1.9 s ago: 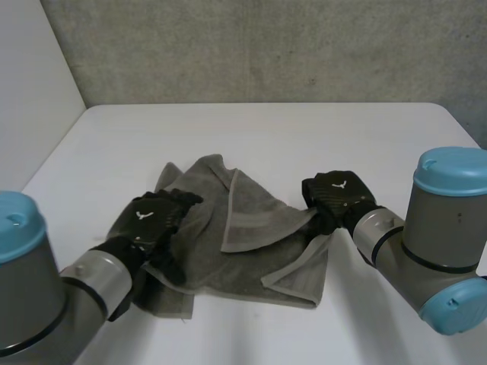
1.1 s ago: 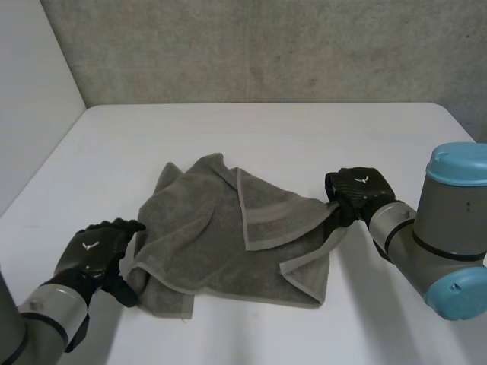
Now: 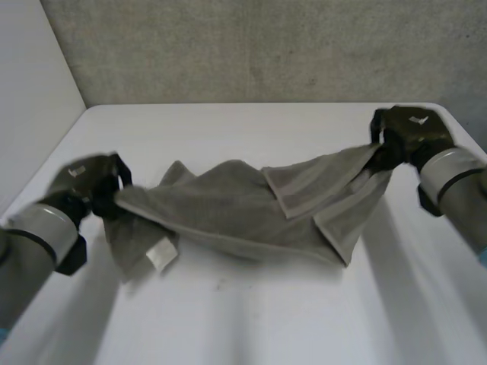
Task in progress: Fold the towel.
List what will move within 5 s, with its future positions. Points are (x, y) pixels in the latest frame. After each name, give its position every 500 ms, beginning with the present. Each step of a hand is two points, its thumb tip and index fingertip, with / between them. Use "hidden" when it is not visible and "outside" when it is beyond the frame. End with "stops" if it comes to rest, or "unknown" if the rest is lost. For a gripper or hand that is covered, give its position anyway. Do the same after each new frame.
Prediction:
gray towel: (243, 212) (280, 208) (236, 93) (244, 168) (247, 211) (241, 210) stops
left hand: (119, 210)/(127, 189) (107, 199)/(124, 167) (103, 33)/(115, 3) (120, 123)/(133, 98) (132, 172)/(145, 150) (134, 167)/(147, 146) (135, 170)/(148, 148) (135, 172)/(148, 150) (136, 173)/(149, 152) stops
right hand: (378, 163)/(375, 142) (421, 129)/(405, 110) (404, 18)/(398, 0) (385, 107)/(378, 94) (374, 167)/(369, 141) (382, 206)/(368, 156) (378, 255)/(356, 207) (372, 277)/(348, 232) (369, 276)/(344, 233) (362, 262)/(341, 232) (360, 259)/(339, 230)

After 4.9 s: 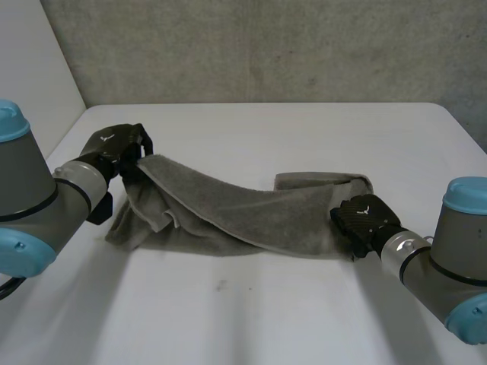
gray towel: (238, 210) (239, 211) (238, 210) (236, 208) (238, 218) (240, 227) (240, 204) (241, 187) stops
left hand: (136, 176)/(149, 154) (137, 178)/(149, 157) (137, 179)/(150, 158) (137, 180)/(150, 159) (130, 194)/(146, 174) (124, 207)/(142, 189) (134, 207)/(148, 188) (141, 208)/(153, 188) (138, 206)/(150, 187) (137, 203)/(151, 184) (141, 217)/(155, 199)
right hand: (358, 255)/(339, 230) (365, 274)/(339, 230) (363, 261)/(343, 237) (361, 250)/(343, 230) (377, 222)/(360, 208) (394, 194)/(376, 186) (378, 197)/(360, 187) (364, 208)/(347, 195) (361, 247)/(337, 215) (358, 251)/(334, 209) (370, 220)/(356, 199)

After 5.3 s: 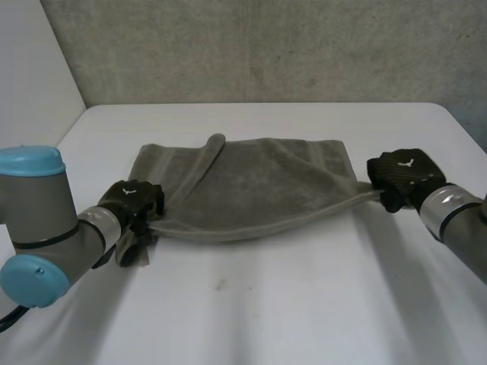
gray towel: (242, 191) (269, 188) (273, 197) (281, 222) (283, 223) (280, 216) (280, 216) (291, 216) (327, 216) (287, 216) (262, 221)
left hand: (144, 231)/(160, 214) (129, 232)/(139, 215) (91, 217)/(104, 196) (112, 217)/(128, 195) (143, 199)/(160, 174) (151, 187)/(170, 151) (143, 196)/(169, 134) (153, 241)/(181, 176) (149, 238)/(176, 173) (142, 233)/(167, 166) (147, 232)/(173, 164)
right hand: (389, 208)/(377, 189) (429, 193)/(417, 174) (470, 210)/(453, 188) (452, 213)/(430, 194) (419, 198)/(397, 171) (408, 189)/(388, 145) (415, 198)/(394, 143) (428, 238)/(412, 204) (446, 203)/(431, 172) (279, 196)/(256, 164) (258, 257)/(231, 215)

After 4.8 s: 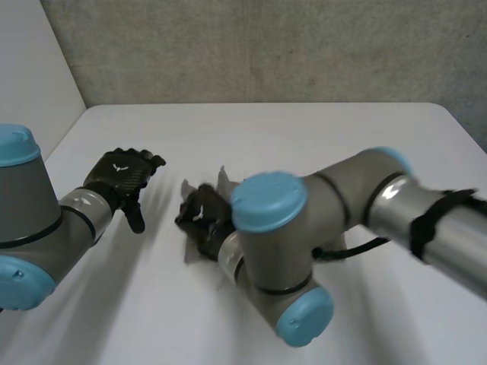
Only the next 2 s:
gray towel: (263, 221) (261, 221) (254, 223) (248, 226) (243, 228)
left hand: (139, 230)/(164, 163) (158, 235)/(188, 166) (164, 222)/(192, 150) (169, 208)/(196, 134) (174, 198)/(199, 122)
right hand: (207, 254)/(181, 224) (333, 261)/(306, 203) (316, 240)/(288, 176) (300, 219)/(269, 150) (286, 202)/(255, 129)

